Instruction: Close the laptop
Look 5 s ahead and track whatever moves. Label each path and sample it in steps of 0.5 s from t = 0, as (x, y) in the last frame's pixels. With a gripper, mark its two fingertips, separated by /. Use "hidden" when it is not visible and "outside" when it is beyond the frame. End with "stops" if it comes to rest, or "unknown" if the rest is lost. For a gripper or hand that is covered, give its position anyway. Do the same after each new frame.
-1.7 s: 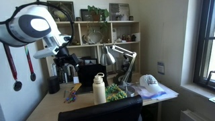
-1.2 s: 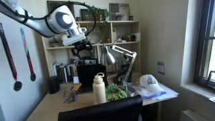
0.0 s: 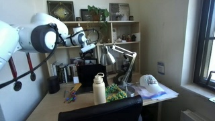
gripper: (92, 56)/(85, 60) (88, 59)/(83, 63) (86, 62)/(81, 66) (86, 64)/(81, 68) (86, 65)/(81, 69) (86, 66)/(81, 70) (86, 68)/(81, 71) (86, 62)/(82, 66) (86, 62)/(82, 66) (87, 63)/(82, 68) (89, 67)/(84, 71)

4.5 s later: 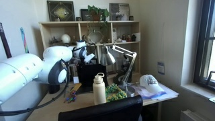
black laptop: (92, 79) (92, 79) (91, 80) (91, 80) (91, 81) (91, 82) (91, 83) (89, 84) (89, 86) (88, 87) (87, 88)
flat wooden strip: (76, 88) (76, 88) (76, 88) (76, 88) (76, 88) (76, 88) (75, 88) (74, 89) (73, 89) (72, 90) (71, 90)
gripper: (87, 64)/(82, 68) (89, 67)/(84, 71) (89, 68)/(83, 72) (88, 71)/(82, 74) (88, 74)/(81, 76) (88, 75)/(81, 77) (87, 76)/(79, 77) (85, 77)/(78, 78) (84, 80)/(76, 80) (82, 87)/(73, 86) (83, 86)/(75, 86)

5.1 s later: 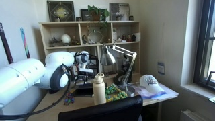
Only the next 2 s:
gripper: (84, 86)/(75, 86) (86, 88)/(78, 88) (86, 85)/(79, 86) (83, 71)/(75, 73) (80, 54)/(72, 56)

